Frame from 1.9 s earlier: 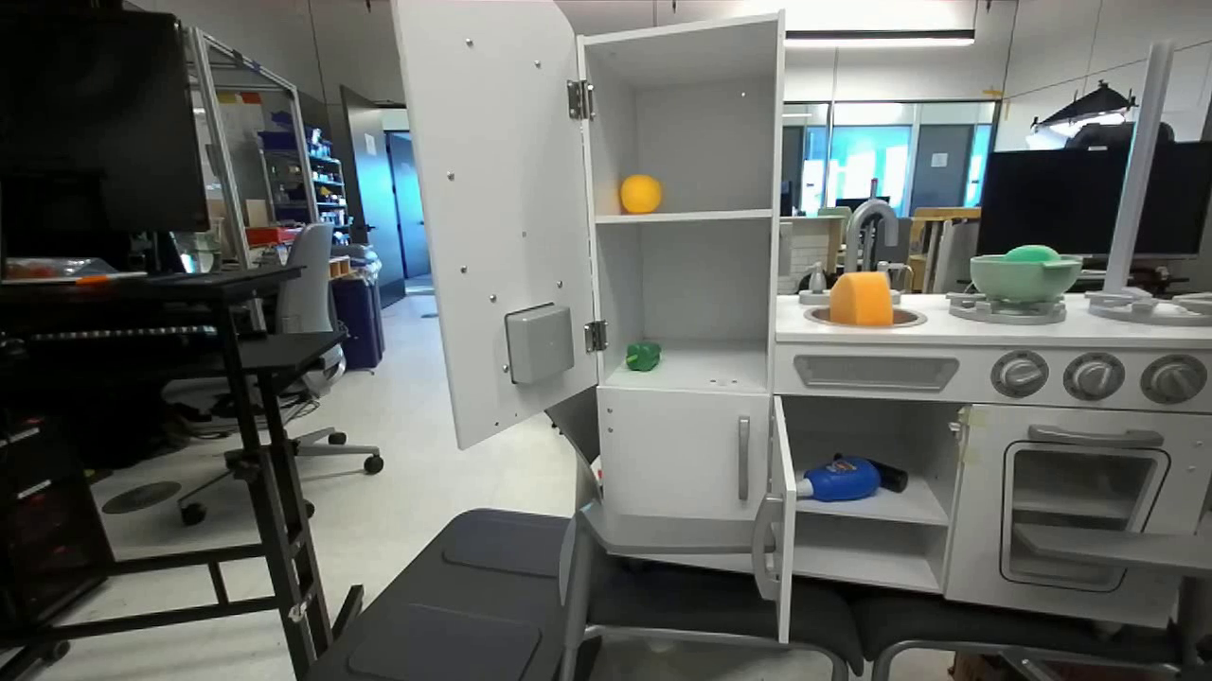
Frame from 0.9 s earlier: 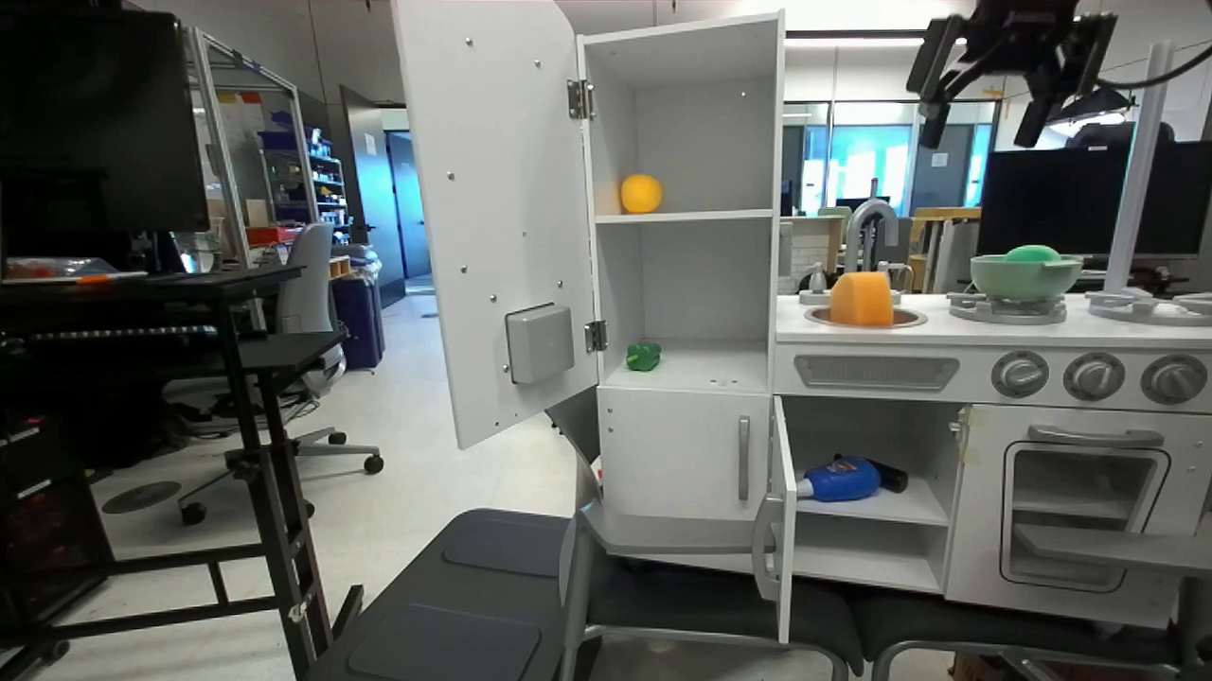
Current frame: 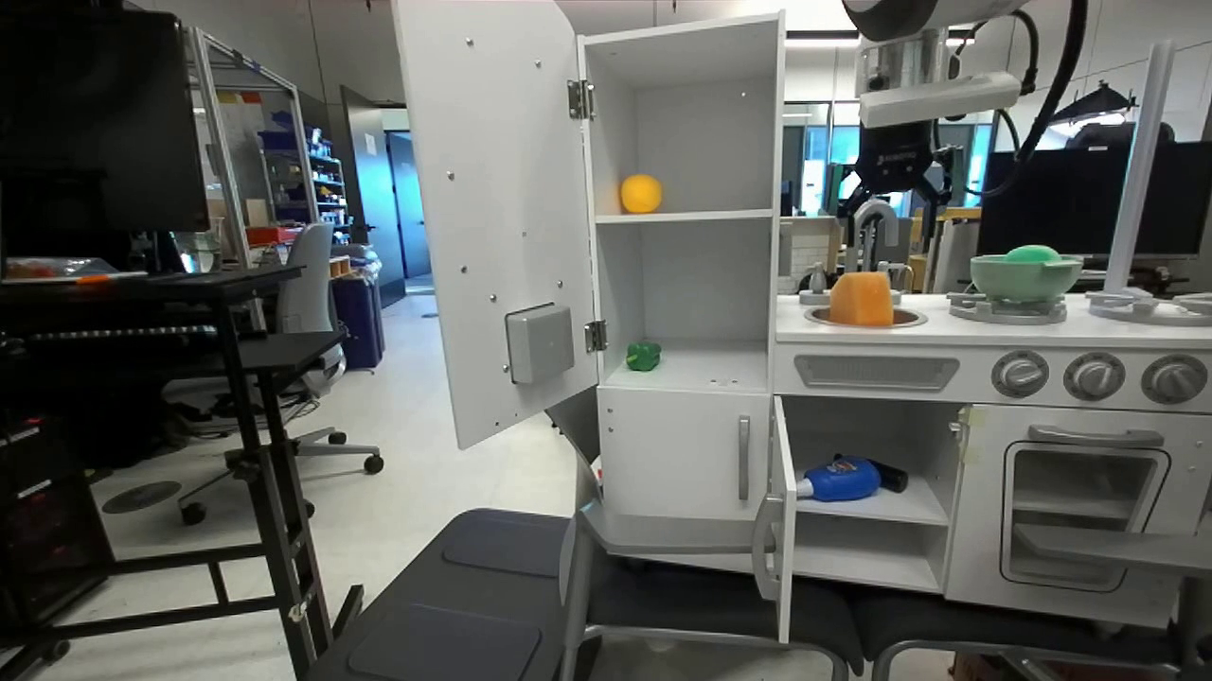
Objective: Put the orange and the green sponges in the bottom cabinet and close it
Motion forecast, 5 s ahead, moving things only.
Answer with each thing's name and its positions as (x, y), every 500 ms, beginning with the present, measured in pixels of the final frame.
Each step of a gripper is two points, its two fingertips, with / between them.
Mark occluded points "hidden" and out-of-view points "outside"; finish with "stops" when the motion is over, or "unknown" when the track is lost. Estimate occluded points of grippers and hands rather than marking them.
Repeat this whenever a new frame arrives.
orange sponge: (862, 303) (862, 303) (862, 303) (862, 303) (862, 303) (875, 277) (926, 231) (993, 247) (999, 346) (956, 419) (907, 483)
gripper: (925, 237)/(853, 246) (939, 244)/(868, 255) (920, 274)/(853, 285) (903, 289)/(844, 298) (878, 299)/(855, 302) (881, 268)/(874, 269) (934, 205)/(927, 206) (1007, 221)/(1001, 223) (1021, 313)/(1014, 316) (972, 421)/(964, 425) (912, 460)/(904, 463)

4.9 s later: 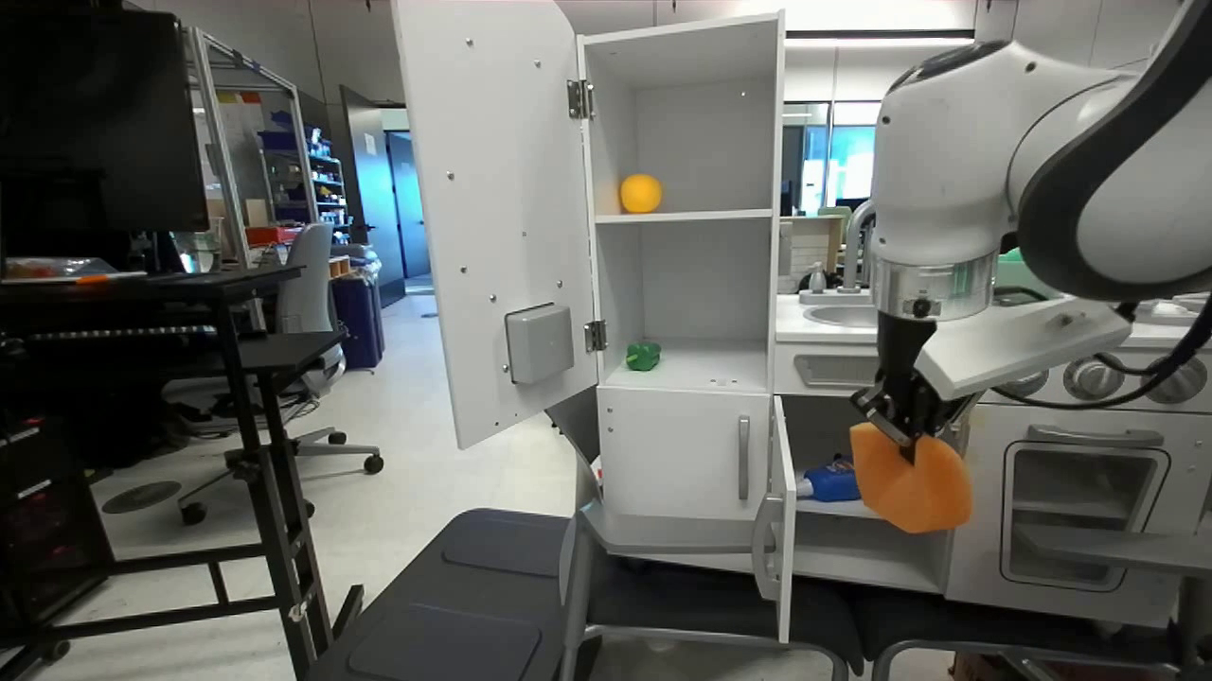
orange sponge: (913, 479) (867, 512) (866, 499) (866, 485) (861, 475) stops
blue bottle: (839, 481) (839, 481) (839, 481) (837, 476) (833, 463) stops
gripper: (920, 454)/(912, 457) (868, 493)/(861, 495) (865, 472)/(858, 473) (870, 474)/(863, 475) (862, 464)/(855, 465) (868, 452)/(848, 454) (882, 446)/(828, 452) (877, 433)/(811, 437) (891, 417)/(820, 426) (948, 363)/(873, 375) (945, 243)/(871, 244)

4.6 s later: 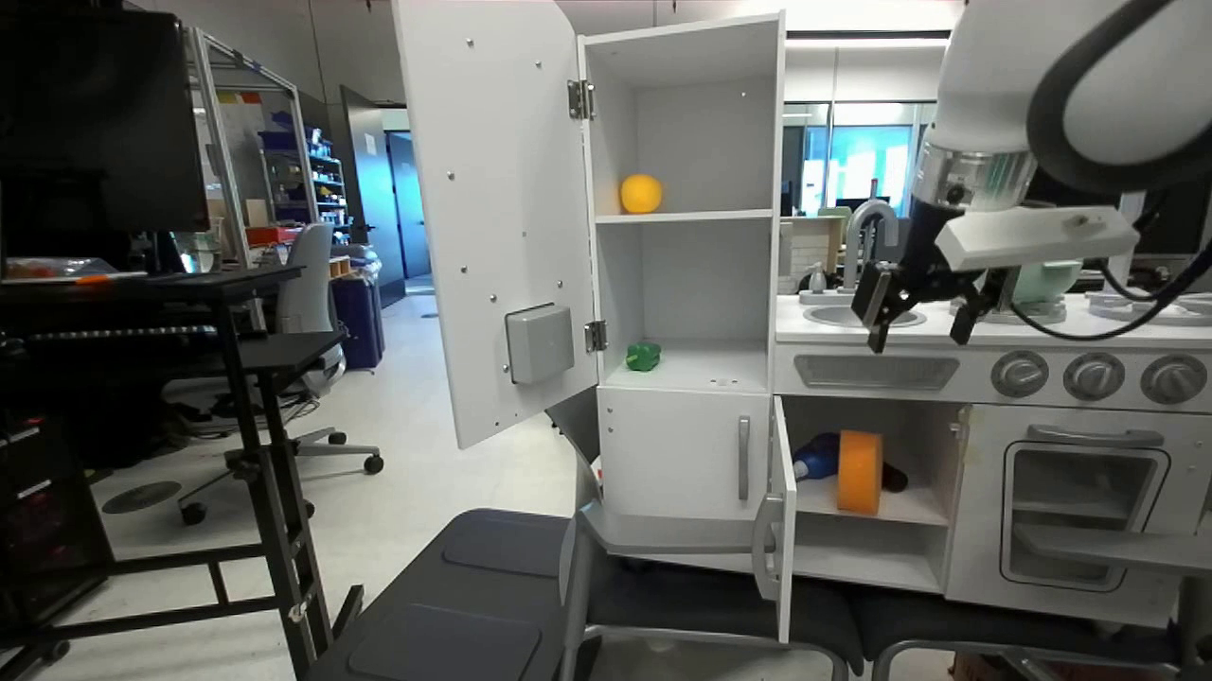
gripper: (953, 343)/(877, 352) (946, 213)/(872, 215) (992, 140)/(915, 148) (1011, 190)/(933, 200) (1072, 191)/(986, 204) (1109, 217)/(1018, 229) (1087, 242)/(1001, 247) (1081, 239)/(997, 242) (1078, 246)/(996, 249) (1071, 258)/(990, 261) (1067, 262)/(991, 264)

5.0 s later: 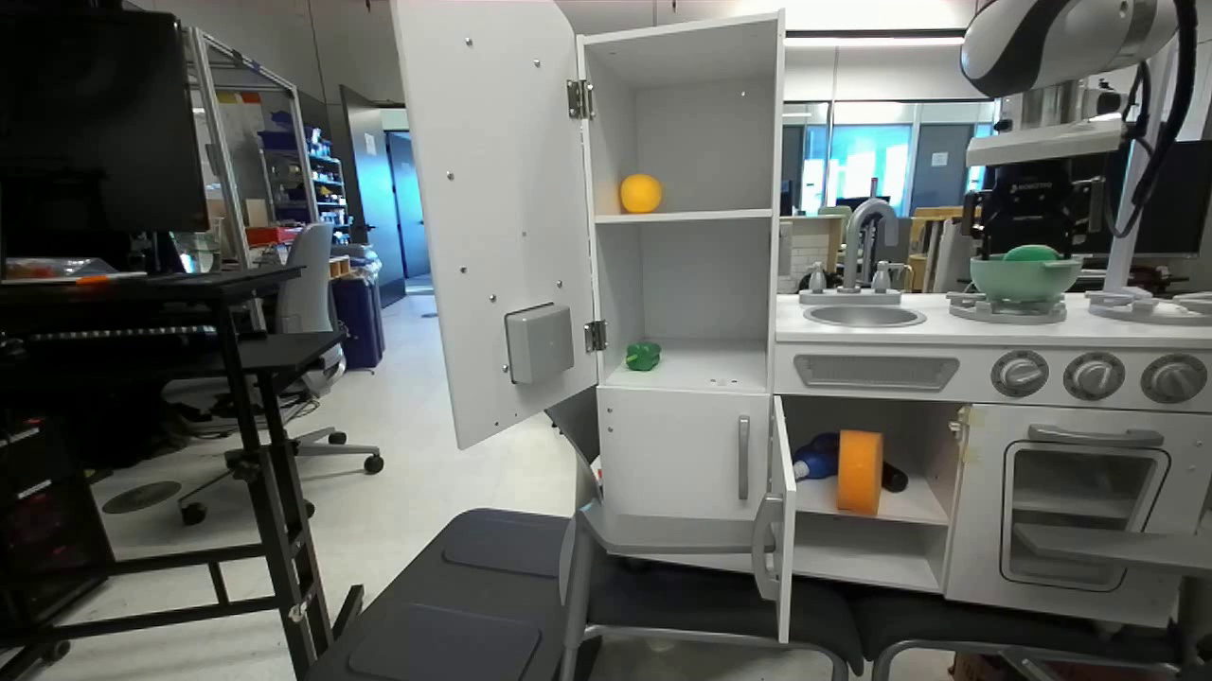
green sponge: (1030, 265) (1020, 262) (1009, 253) (1006, 205) (973, 182) (1005, 218) (993, 292) (968, 372) (933, 444) (892, 473) (866, 485)
gripper: (1067, 262)/(991, 264) (1042, 268)/(1009, 269) (1020, 252)/(1002, 252) (1020, 207)/(1002, 208) (986, 176)/(967, 179) (1018, 213)/(1000, 217) (1025, 301)/(1012, 308) (985, 368)/(971, 377) (945, 443)/(929, 450) (901, 466)/(885, 471) (868, 480)/(852, 484)

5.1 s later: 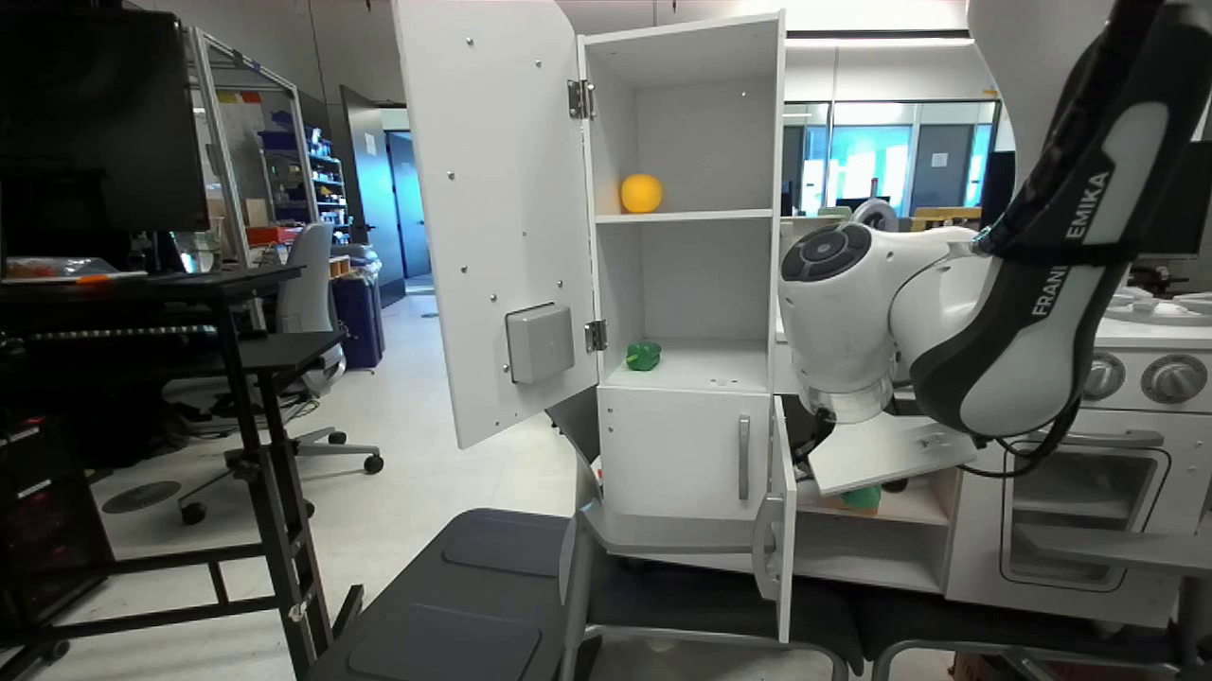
orange sponge: (860, 473) (863, 469) (867, 464) (869, 458) hidden hidden hidden hidden hidden hidden (879, 435)
green sponge: (860, 488) (862, 480) (864, 475) hidden hidden hidden hidden hidden hidden hidden (884, 471)
small black object: (886, 475) (893, 472) (898, 471) hidden hidden hidden hidden hidden hidden hidden (907, 458)
gripper: (864, 481)/(849, 485) (863, 471)/(848, 474) (869, 465)/(854, 468) (876, 471)/(862, 474) (875, 472)/(861, 475) (883, 480)/(869, 483) (891, 472)/(877, 474) (903, 464)/(864, 471) (910, 462)/(848, 472) (885, 469)/(824, 482) (891, 427)/(828, 449)

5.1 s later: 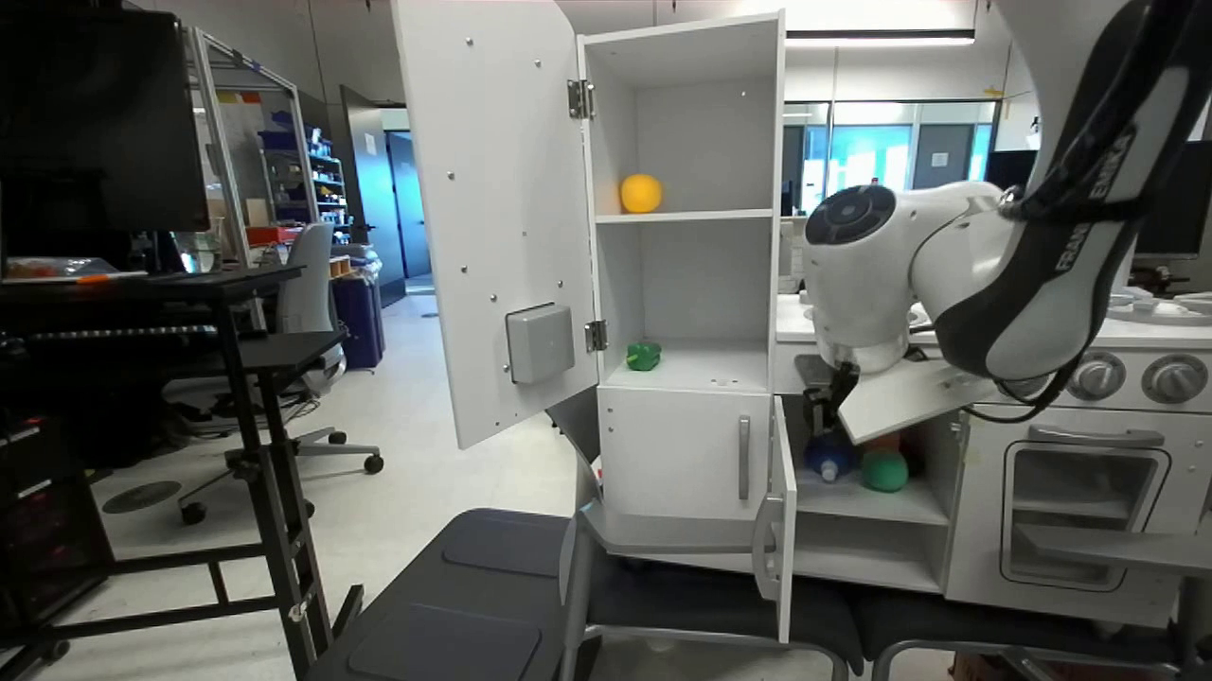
white cabinet door with gray handle: (780, 515) (780, 515) (780, 515) (780, 515) (780, 515) (808, 515) (865, 495) (876, 483) (873, 475) (869, 468) (865, 462)
gripper: (899, 409)/(836, 434) (889, 355)/(825, 386) (757, 356)/(691, 387) (753, 406)/(691, 442) (768, 455)/(710, 492) (790, 456)/(735, 494) (853, 437)/(800, 476) (891, 440)/(840, 482) (932, 455)/(877, 499) (952, 436)/(886, 464) (991, 426)/(916, 442)

